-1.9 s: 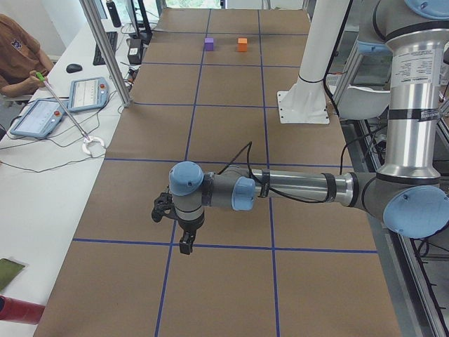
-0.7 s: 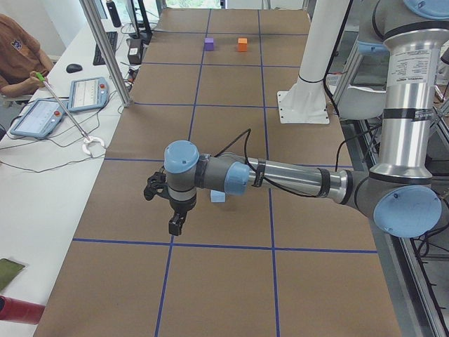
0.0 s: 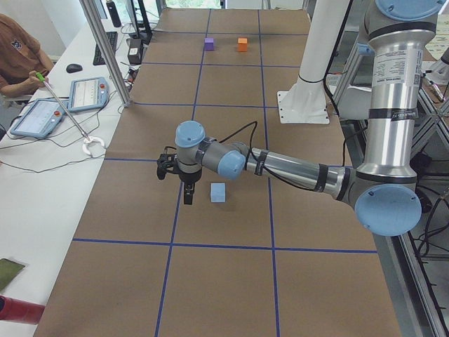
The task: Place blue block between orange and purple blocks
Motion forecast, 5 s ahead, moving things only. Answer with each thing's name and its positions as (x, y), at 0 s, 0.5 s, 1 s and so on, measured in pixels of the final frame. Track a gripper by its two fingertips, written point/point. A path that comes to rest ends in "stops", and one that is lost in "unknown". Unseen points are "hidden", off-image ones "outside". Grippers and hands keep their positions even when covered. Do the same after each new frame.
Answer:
light blue block: (218, 192) (218, 192) (218, 192) (218, 192) (218, 192) (218, 192) (213, 164) (209, 129) (208, 113) (211, 107) (213, 101)
robot's left gripper: (188, 204)/(191, 183) (203, 195)/(202, 176) (213, 194)/(213, 176) (218, 198)/(218, 181) (221, 199)/(221, 184) (221, 199)/(221, 187) (220, 181)/(220, 171) (210, 138)/(211, 130) (211, 103)/(211, 96) (214, 100)/(214, 93) (216, 104)/(216, 98)

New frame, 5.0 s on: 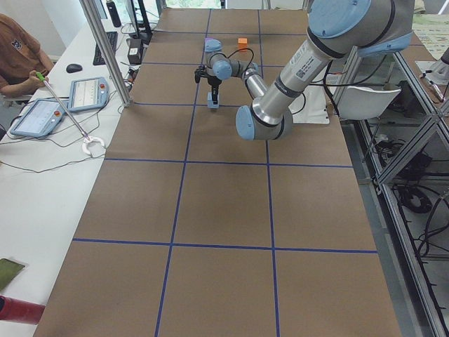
robot's left gripper: (216, 104)/(216, 98) (216, 104)/(218, 94) (211, 92)/(212, 81) (204, 100)/(206, 88) (198, 124)/(202, 111) (188, 152)/(195, 137) (184, 163)/(192, 148) stops
robot's right gripper: (222, 7)/(221, 3) (221, 7)/(221, 3) (214, 8)/(213, 4) (205, 13)/(205, 8) (207, 27)/(207, 20) (211, 65)/(212, 56) (213, 94)/(213, 85) (215, 102)/(214, 92) (216, 105)/(215, 95) (215, 108)/(214, 98) (217, 106)/(217, 99)

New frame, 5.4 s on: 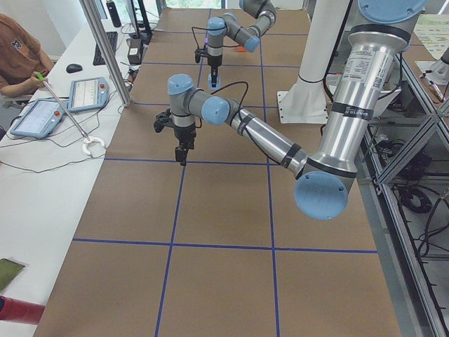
light blue block: (214, 81) (216, 55) (218, 31) (220, 34) (223, 37) (225, 42) stops
robot's left gripper: (184, 165)/(191, 150) (184, 164)/(192, 149) (184, 164)/(192, 149) (184, 164)/(192, 149) (184, 163)/(191, 148) (183, 163)/(191, 148) (183, 164)/(191, 149) (184, 163)/(191, 148) (183, 163)/(191, 148) (180, 179)/(190, 162) (193, 219)/(199, 197)
robot's right gripper: (212, 80)/(212, 74) (212, 45)/(212, 40) (219, 37)/(219, 32) (222, 41)/(222, 36) (225, 45)/(225, 40) (227, 47)/(227, 43) (227, 48)/(227, 43) (226, 48)/(226, 41) (220, 31)/(220, 26) (219, 12)/(217, 7) (222, 6)/(221, 2)

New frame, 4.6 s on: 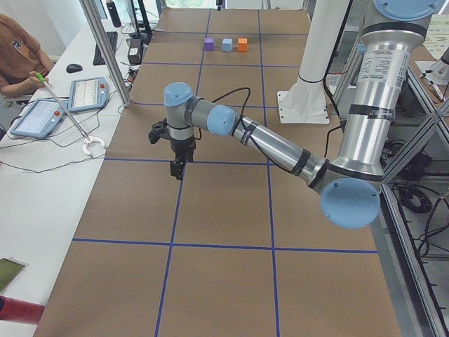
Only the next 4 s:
robot's left gripper: (182, 189)/(192, 171) (192, 227)/(198, 204) (183, 254)/(190, 229) (197, 255)/(203, 230) (209, 246)/(213, 222) (205, 246)/(209, 221) stops

